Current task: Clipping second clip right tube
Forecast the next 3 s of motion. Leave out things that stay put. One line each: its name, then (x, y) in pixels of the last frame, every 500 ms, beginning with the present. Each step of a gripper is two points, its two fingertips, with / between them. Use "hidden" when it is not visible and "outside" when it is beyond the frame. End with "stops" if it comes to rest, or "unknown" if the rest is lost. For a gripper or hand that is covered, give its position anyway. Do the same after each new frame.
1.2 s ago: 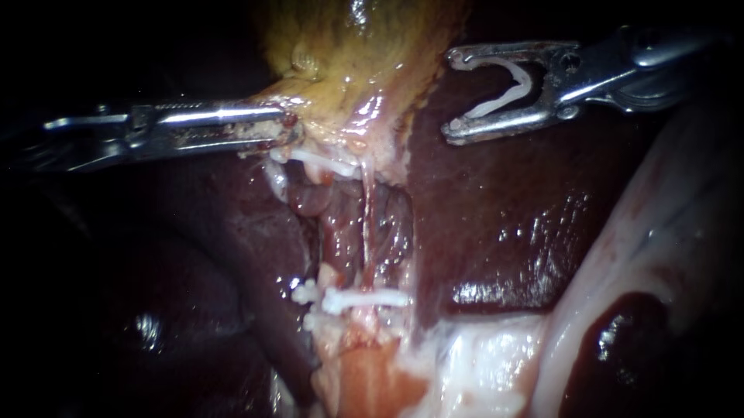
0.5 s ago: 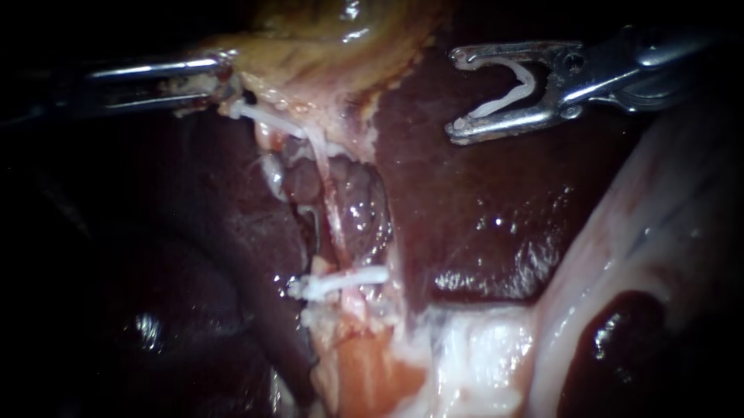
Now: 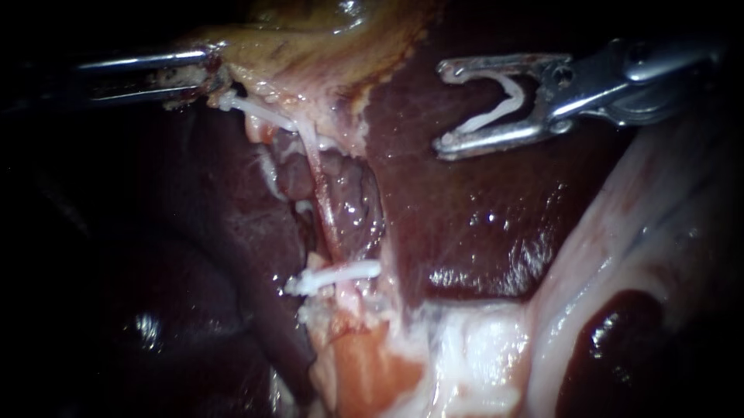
white plastic clip: (487, 103) (433, 169) (377, 242) (353, 264) (335, 286) (330, 300) (333, 298)
thin pink tissue tube: (324, 202) (324, 202) (324, 202) (323, 202) (318, 206) (313, 212) (312, 213)
right gripper: (441, 70)/(436, 147) (391, 138)/(382, 213) (342, 214)/(327, 284) (313, 238)/(306, 305) (290, 260)/(289, 328) (281, 275)/(280, 344) (282, 282)/(282, 334)

